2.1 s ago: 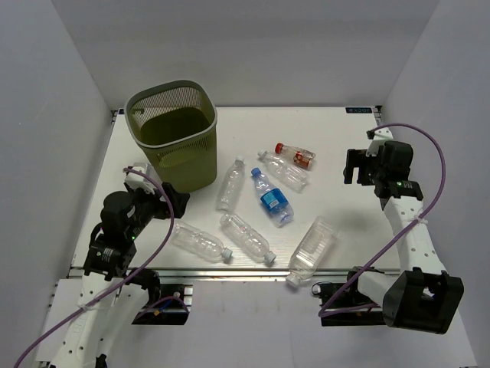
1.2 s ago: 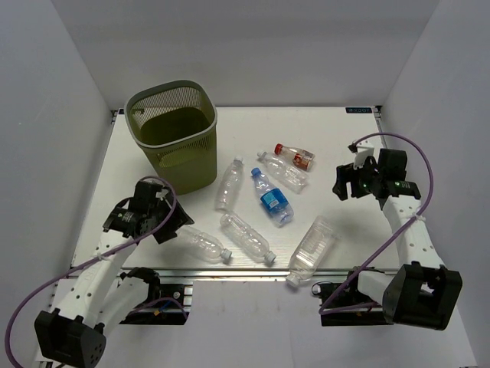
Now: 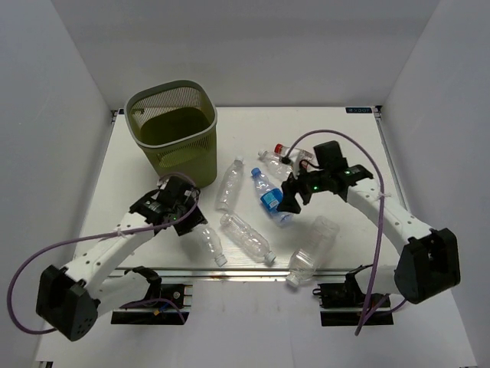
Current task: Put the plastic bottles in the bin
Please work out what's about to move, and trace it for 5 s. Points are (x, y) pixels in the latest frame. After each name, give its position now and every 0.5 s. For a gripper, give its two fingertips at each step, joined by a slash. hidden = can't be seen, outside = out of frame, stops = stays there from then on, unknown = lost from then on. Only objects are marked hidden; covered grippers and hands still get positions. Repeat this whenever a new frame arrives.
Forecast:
clear plastic bottle: (208, 240) (203, 139) hidden hidden hidden hidden hidden hidden hidden hidden hidden
clear plastic bottle: (247, 238) (247, 238) (249, 238) (255, 239) (243, 192) (224, 125) (206, 78) (192, 127) hidden hidden hidden
clear plastic bottle: (230, 185) (228, 185) (228, 185) (228, 185) (229, 185) (230, 185) (230, 185) (228, 185) (232, 178) (246, 135) (234, 93)
robot's left gripper: (195, 228)/(206, 221) (192, 91)/(206, 88) (155, 90)/(170, 83) (136, 105)/(163, 94) (158, 123)/(190, 125) (192, 188)/(215, 193) (202, 201)/(224, 205) (209, 195)/(233, 200) (213, 192)/(235, 198) (226, 190)/(237, 193) (218, 96)/(233, 98)
robot's right gripper: (277, 208)/(284, 193) (251, 223)/(259, 209) (244, 227)/(255, 211) (241, 242)/(252, 225) (247, 225)/(255, 214) (228, 110)/(239, 97) (189, 69)/(201, 56) (176, 91)/(193, 75) (306, 102)/(317, 97) (291, 176)/(307, 163) (289, 188)/(301, 179)

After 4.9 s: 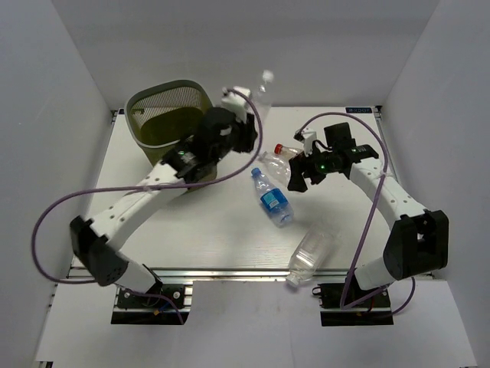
clear plastic bottle: (256, 105) (182, 65) hidden (155, 141) (155, 140) (155, 139) (156, 134) (158, 132) stops
blue-labelled bottle: (273, 199) (273, 199) (266, 201) (266, 185) (235, 169) (198, 152) (180, 146) stops
large square clear bottle: (312, 250) (312, 250) (312, 250) (312, 250) (312, 250) (312, 250) (313, 250) (314, 250) (315, 250) (315, 246) (297, 213)
robot's left gripper: (242, 130)/(255, 134) (177, 96)/(193, 94) (155, 119)/(185, 112) (200, 156)/(226, 166) (220, 218)/(239, 226) (227, 225)/(246, 233) (255, 228)/(272, 240) (275, 255)/(288, 271) (285, 268)/(304, 285) (287, 273)/(299, 282) (275, 237)/(287, 244)
robot's right gripper: (288, 188)/(303, 176) (279, 194)/(293, 183) (263, 205)/(277, 193) (266, 198)/(270, 195) (248, 104)/(255, 97) (178, 97)/(190, 84) (209, 74)/(209, 74) (316, 131)/(329, 129) (331, 135)/(345, 133) (334, 141)/(349, 139) (341, 159)/(341, 159)

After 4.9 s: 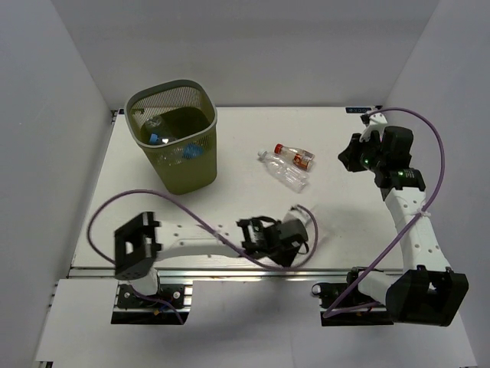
clear plastic bottle: (158, 131) (158, 131) hidden hidden (155, 142) stops
large square clear bottle: (306, 234) (246, 106) (165, 81) hidden (191, 130) stops
clear plastic bottle: (284, 171) (284, 171) (284, 171) (284, 171) (284, 171) (284, 171) (281, 176) (269, 129) (235, 89) (179, 102) (162, 117)
robot's left gripper: (280, 250)/(291, 258) (229, 141)/(245, 142) (166, 124)/(182, 119) (160, 132)/(189, 122) (189, 133)/(217, 137) (203, 200)/(224, 205) (208, 205)/(228, 209) (208, 217)/(227, 221) (213, 230)/(231, 234) (213, 235)/(231, 239) (213, 239)/(232, 241)
robot's right gripper: (340, 155)/(341, 155) (341, 169)/(341, 169) (339, 170)/(341, 170) (324, 175)/(343, 170) (285, 156)/(300, 146) (276, 161)/(289, 151) (273, 177)/(283, 168) (268, 187)/(275, 178) (228, 85)/(237, 67) (165, 107)/(175, 88) (226, 56)/(226, 56)

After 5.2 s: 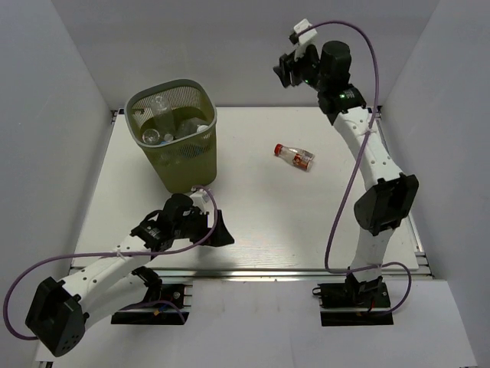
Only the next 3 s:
small red-capped bottle: (295, 156) (295, 156) (294, 157) (280, 146) (223, 77) (166, 115) (162, 130)
robot's left gripper: (215, 237)/(233, 240) (215, 228)/(235, 232) (212, 203)/(235, 210) (210, 175)/(234, 186) (170, 157)/(197, 168) (171, 176)/(197, 185) (200, 192)/(224, 202)
robot's right gripper: (272, 70)/(285, 60) (291, 155)/(304, 141) (292, 169)/(303, 155) (285, 160)/(291, 150) (201, 81)/(205, 56) (160, 122)/(168, 101) (229, 69)/(233, 65)

